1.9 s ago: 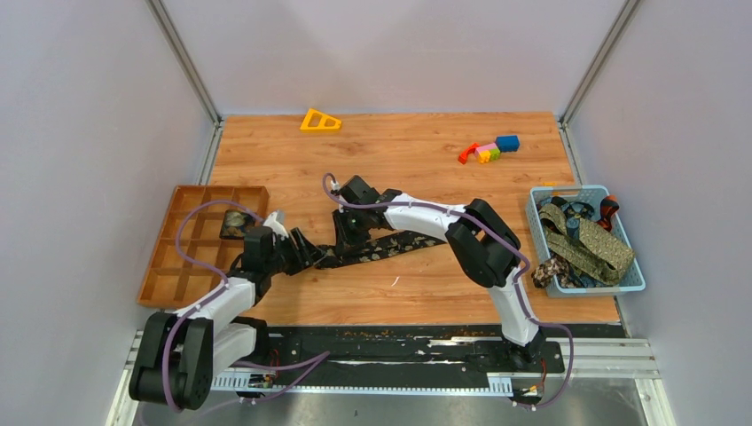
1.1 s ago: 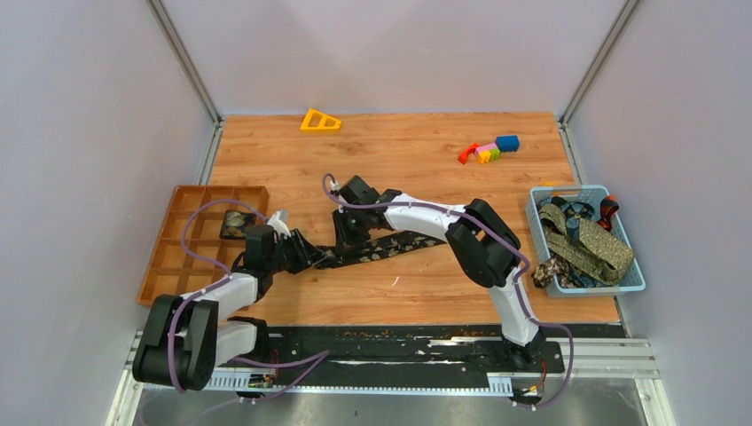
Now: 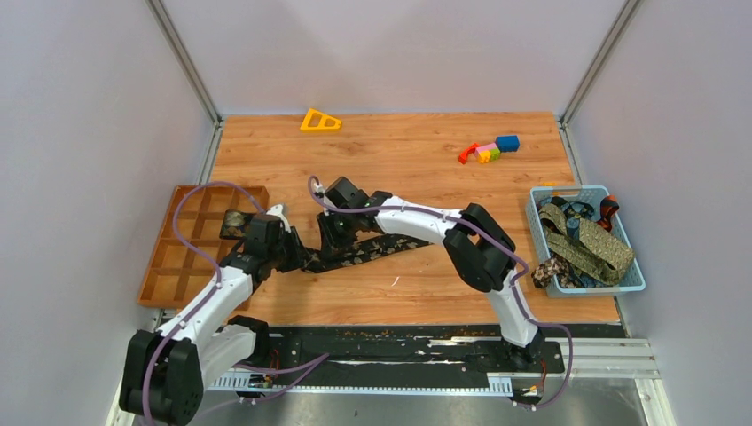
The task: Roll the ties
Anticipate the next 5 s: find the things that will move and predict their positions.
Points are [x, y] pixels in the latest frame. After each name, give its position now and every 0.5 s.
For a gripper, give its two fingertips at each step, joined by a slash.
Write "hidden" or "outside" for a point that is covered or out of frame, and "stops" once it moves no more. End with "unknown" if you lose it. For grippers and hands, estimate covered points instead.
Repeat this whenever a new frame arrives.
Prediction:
robot's left gripper: [306, 259]/[311, 258] [304, 257]/[309, 256] [303, 254]/[309, 253] [303, 250]/[309, 250] [309, 248]/[315, 249] [319, 247]/[326, 249] [327, 247]/[342, 251] [331, 244]/[353, 247] [314, 263]/[328, 264] [320, 275]/[328, 274] [325, 268]/[332, 266]
robot's right gripper: [323, 256]/[326, 255] [323, 262]/[326, 261] [351, 241]/[354, 241] [369, 235]/[371, 235] [380, 230]/[383, 230] [384, 228]/[387, 228] [389, 228]/[391, 227] [384, 223]/[387, 222] [352, 209]/[355, 209] [331, 213]/[333, 214] [319, 239]/[321, 239]

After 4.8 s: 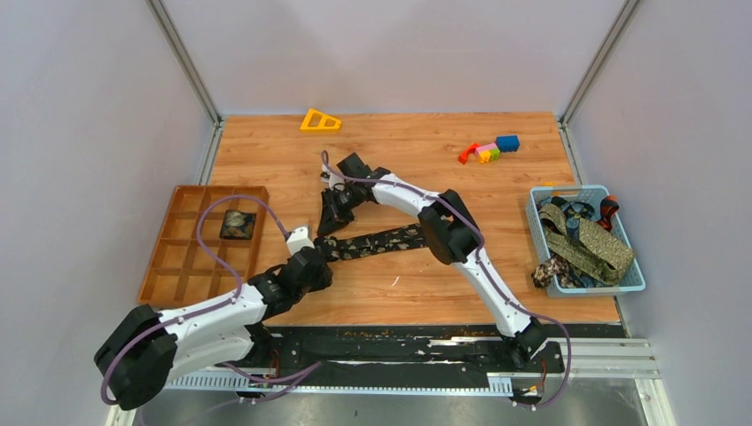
robot's left gripper: [324, 272]/[332, 270] [326, 262]/[333, 260] [327, 259]/[334, 257] [319, 268]/[331, 265] [299, 267]/[324, 262] [294, 258]/[318, 251] [297, 254]/[321, 248] [305, 251]/[328, 245] [315, 251]/[334, 245] [326, 247]/[339, 243] [328, 246]/[336, 244]
robot's right gripper: [321, 233]/[323, 233] [321, 242]/[323, 243] [322, 242]/[323, 242] [324, 231]/[329, 232] [334, 211]/[341, 211] [326, 228]/[330, 227] [329, 236]/[331, 235] [337, 242]/[339, 242] [343, 243]/[345, 242] [345, 243]/[346, 243] [344, 236]/[346, 235]

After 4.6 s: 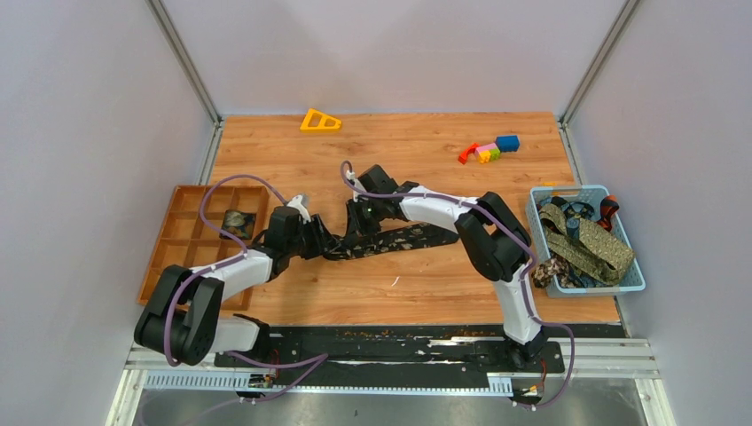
dark floral tie: [391, 240] [385, 241] [379, 242] [376, 242] stops
robot's left gripper: [329, 246]/[339, 243] [325, 246]/[333, 244] [312, 246]/[321, 245] [309, 243]/[318, 242] [305, 239]/[315, 239] [304, 236]/[314, 238] [311, 235]/[320, 238] [320, 234]/[335, 241] [330, 236]/[351, 244] [318, 235]/[341, 238] [288, 236]/[311, 233]
robot's right gripper: [345, 243]/[347, 243] [345, 235]/[347, 234] [350, 238]/[354, 238] [363, 235]/[383, 228] [395, 235]/[425, 225] [406, 224]/[438, 215] [409, 224]/[440, 216] [409, 224]/[441, 216] [403, 222]/[432, 215] [378, 223]/[401, 219] [344, 226]/[357, 224]

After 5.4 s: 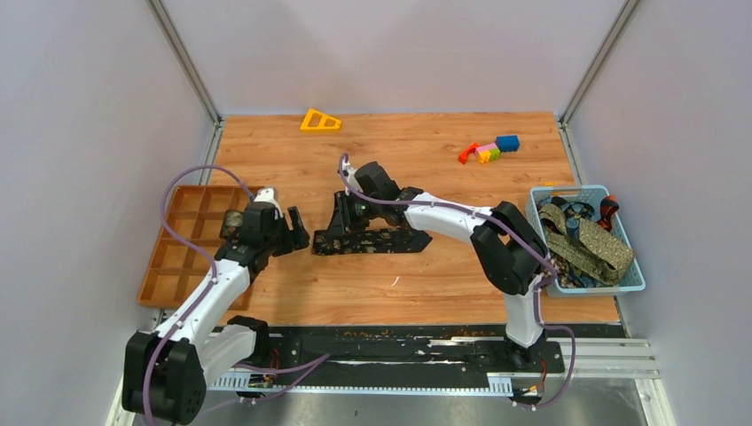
robot's left gripper: [282, 243]/[308, 235] [286, 242]/[313, 233] [297, 243]/[323, 236] [304, 240]/[329, 234] [313, 243]/[334, 238] [322, 240]/[339, 235] [324, 239]/[339, 236] [320, 235]/[337, 234] [312, 232]/[331, 234] [314, 228]/[333, 232] [318, 223]/[336, 229]
robot's right gripper: [328, 233]/[332, 232] [329, 237]/[332, 237] [333, 237]/[335, 236] [337, 237]/[339, 237] [343, 237]/[345, 237] [344, 237]/[346, 237] [347, 240]/[352, 239] [356, 235]/[365, 234] [387, 231]/[396, 230] [401, 229]/[415, 227] [404, 230]/[418, 228]

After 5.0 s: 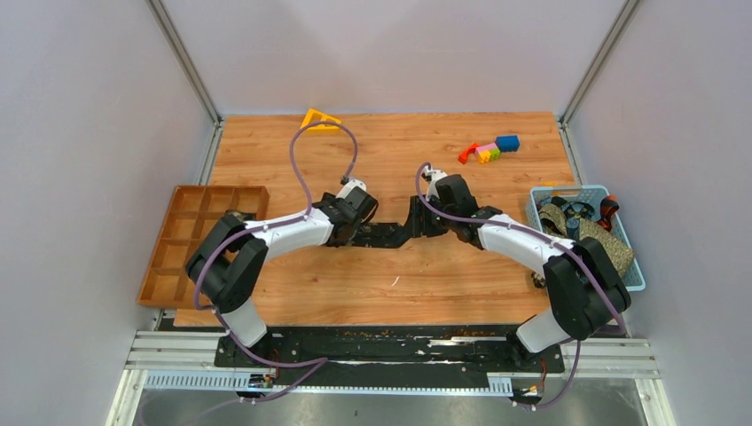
robot's left gripper: [318, 223]/[336, 229] [324, 220]/[342, 229] [329, 219]/[349, 232] [341, 223]/[363, 234] [348, 222]/[373, 233] [318, 215]/[347, 222] [286, 223]/[316, 222] [300, 223]/[328, 223] [309, 222]/[336, 222] [321, 229]/[346, 228] [328, 228]/[351, 227]
robot's right gripper: [404, 230]/[418, 228] [405, 230]/[418, 228] [407, 230]/[420, 228] [409, 229]/[421, 227] [408, 228]/[420, 227] [384, 220]/[395, 219] [338, 222]/[346, 221] [342, 232]/[349, 232] [346, 230]/[352, 230] [350, 229]/[356, 229] [355, 231]/[361, 231]

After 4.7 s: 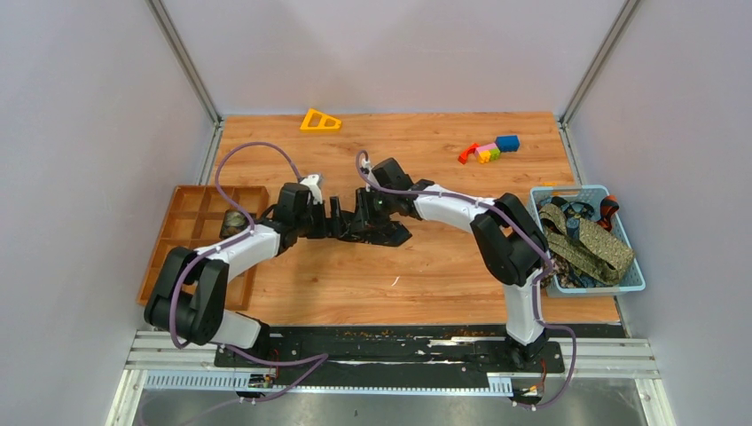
dark floral tie: [371, 229] [371, 228] [372, 228] [373, 228] [374, 231] [375, 239] [376, 246] [374, 245] stops
robot's left gripper: [324, 228]/[348, 228] [329, 223]/[353, 222] [334, 223]/[356, 221] [346, 222]/[359, 220] [350, 226]/[361, 225] [351, 237]/[362, 237] [351, 236]/[363, 237] [348, 233]/[361, 237] [345, 227]/[360, 233] [345, 222]/[359, 230] [348, 221]/[364, 231]
robot's right gripper: [352, 229]/[357, 229] [356, 232]/[361, 232] [357, 231]/[362, 230] [362, 230]/[367, 230] [381, 218]/[386, 218] [387, 230]/[391, 230] [388, 246]/[392, 246] [393, 237]/[398, 237] [401, 234]/[406, 234] [404, 237]/[409, 237] [410, 241]/[414, 241]

